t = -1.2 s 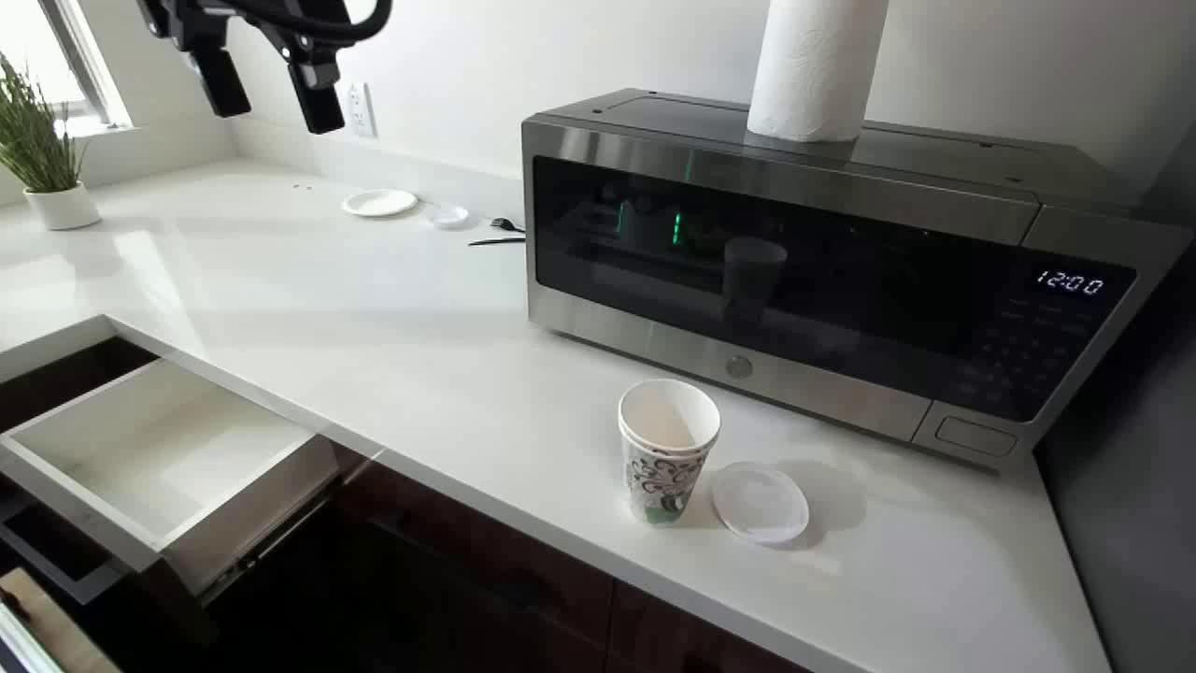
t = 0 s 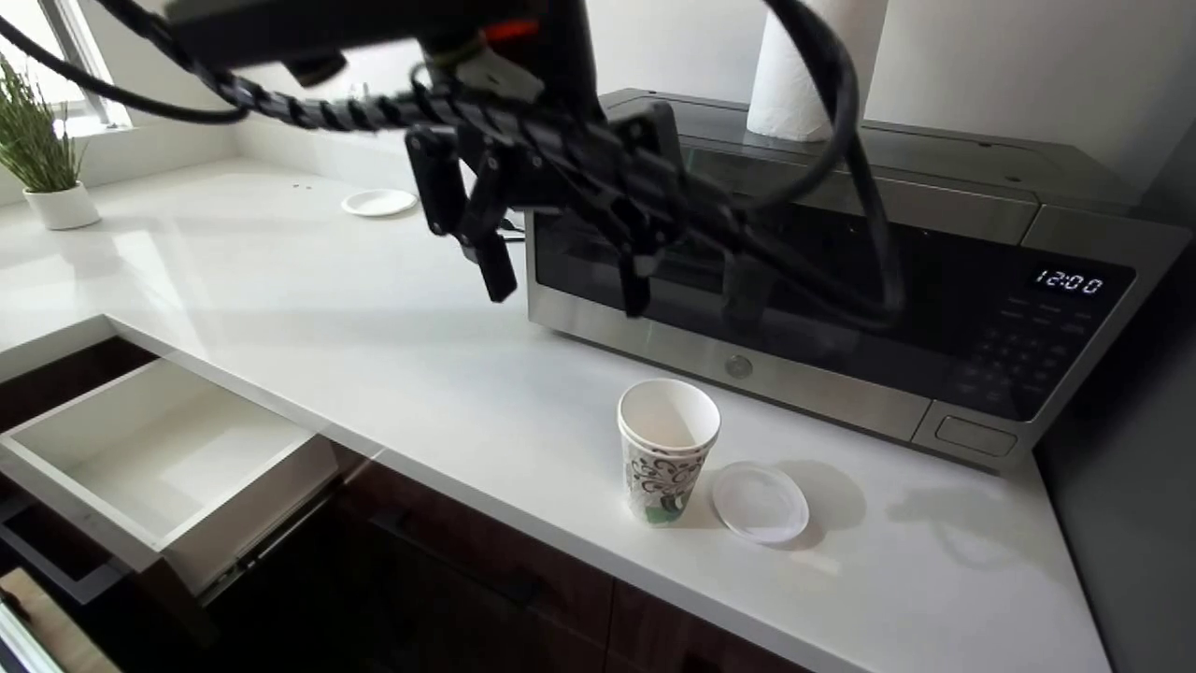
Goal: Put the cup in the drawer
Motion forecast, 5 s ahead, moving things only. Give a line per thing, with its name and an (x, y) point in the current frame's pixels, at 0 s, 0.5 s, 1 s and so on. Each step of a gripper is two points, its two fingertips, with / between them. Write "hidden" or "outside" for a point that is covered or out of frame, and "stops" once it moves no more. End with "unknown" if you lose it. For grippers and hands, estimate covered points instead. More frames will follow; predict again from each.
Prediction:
patterned paper cup: (665, 451) (665, 451) (665, 451) (665, 451) (665, 451) (665, 451) (641, 452) (515, 430) (364, 383) (288, 344) (209, 319)
gripper: (635, 312)/(511, 300) (636, 382)/(521, 365) (586, 419)/(493, 412) (609, 373)/(517, 377) (648, 401)/(554, 399) (643, 442)/(593, 438) (631, 434)/(628, 434) (480, 428)/(476, 428) (300, 355)/(295, 356) (239, 337)/(233, 338) (164, 318)/(160, 320)

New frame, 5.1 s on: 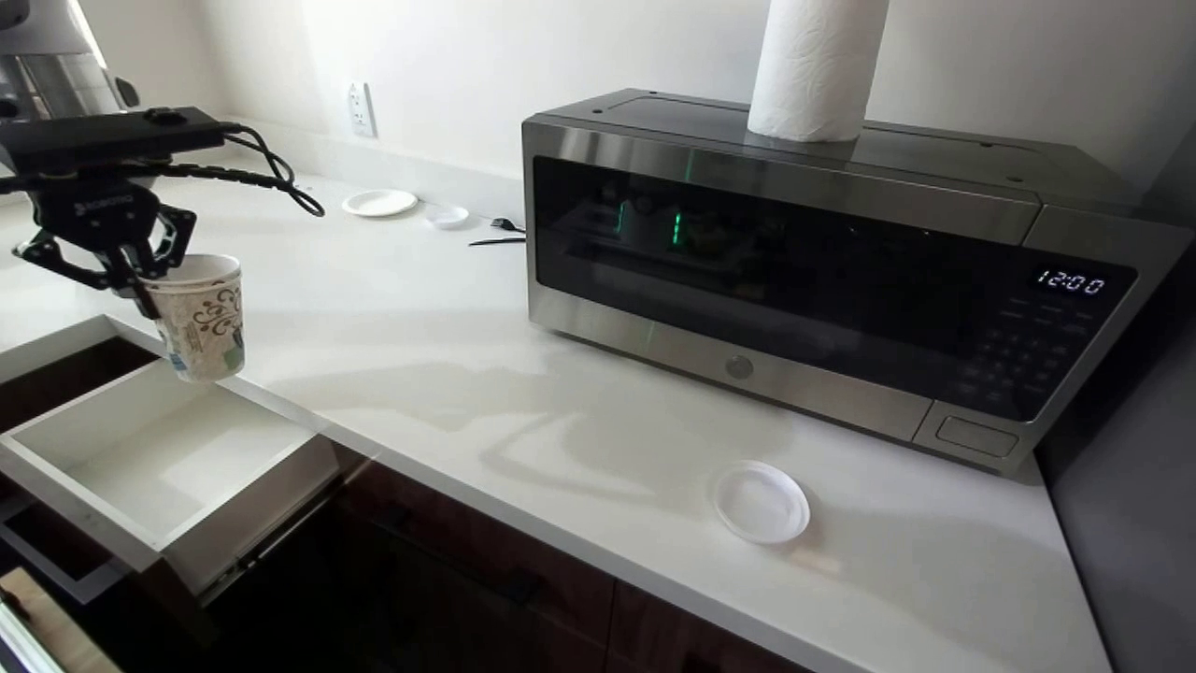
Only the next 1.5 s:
patterned paper cup: (198, 316) (174, 320) (111, 373) (183, 444)
gripper: (157, 316)/(153, 317) (151, 312)/(147, 314) (76, 368)/(72, 369) (67, 385)/(37, 396)

